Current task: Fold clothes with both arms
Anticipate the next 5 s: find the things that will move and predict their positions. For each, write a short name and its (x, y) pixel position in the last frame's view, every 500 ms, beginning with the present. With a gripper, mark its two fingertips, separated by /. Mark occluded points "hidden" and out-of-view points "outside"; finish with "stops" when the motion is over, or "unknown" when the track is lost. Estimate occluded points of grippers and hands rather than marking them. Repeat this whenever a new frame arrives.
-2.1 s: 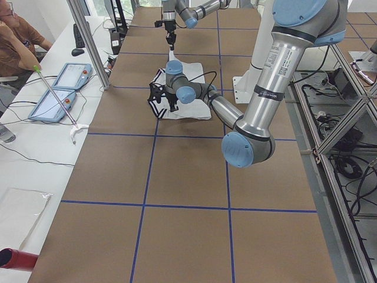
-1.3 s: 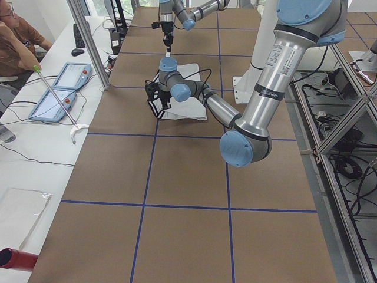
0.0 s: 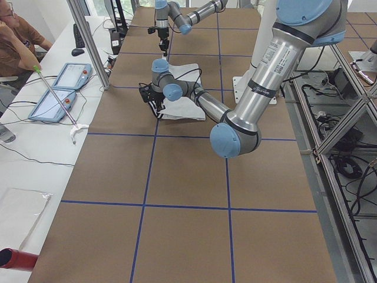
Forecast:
white shirt with black trim: (178, 93) (178, 93) (178, 94) (178, 94) (178, 94) (178, 94) (179, 93) (185, 85) (191, 78) (196, 73) (201, 72)
robot's left gripper: (159, 111)/(158, 111) (159, 112)/(158, 109) (161, 115)/(156, 104) (160, 111)/(155, 99) (161, 108)/(156, 96) (161, 108)/(156, 96) (161, 108)/(156, 96) (161, 107)/(156, 95) (160, 106)/(156, 93) stops
robot's right gripper: (166, 57)/(166, 56) (164, 58)/(165, 57) (164, 59)/(169, 56) (181, 63)/(184, 59) (191, 64)/(193, 60) (193, 67)/(195, 63) (194, 66)/(195, 65) (196, 62)/(196, 62) (203, 49)/(203, 49) (224, 43)/(224, 43) (241, 46)/(240, 45)

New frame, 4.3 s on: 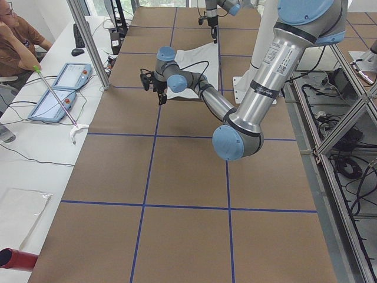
white shirt with black trim: (195, 73) (199, 72) (204, 72) (207, 71) (207, 71) (207, 71) (207, 71) (207, 71) (205, 73) (199, 76) (194, 80)
robot's left gripper: (160, 105)/(155, 92) (160, 104)/(156, 92) (166, 101)/(162, 88) (194, 95)/(189, 84) (215, 96)/(209, 87) (220, 99)/(213, 90) (219, 100)/(214, 93) (217, 98)/(215, 96) (216, 96)/(215, 95) (203, 97)/(202, 96) (185, 101)/(185, 101)
robot's right gripper: (215, 44)/(215, 44) (237, 45)/(237, 45) (236, 48)/(236, 45) (211, 39)/(213, 38) (200, 34)/(203, 34) (200, 34)/(203, 33) (200, 34)/(203, 33) (200, 34)/(203, 33) (199, 34)/(202, 34) stops

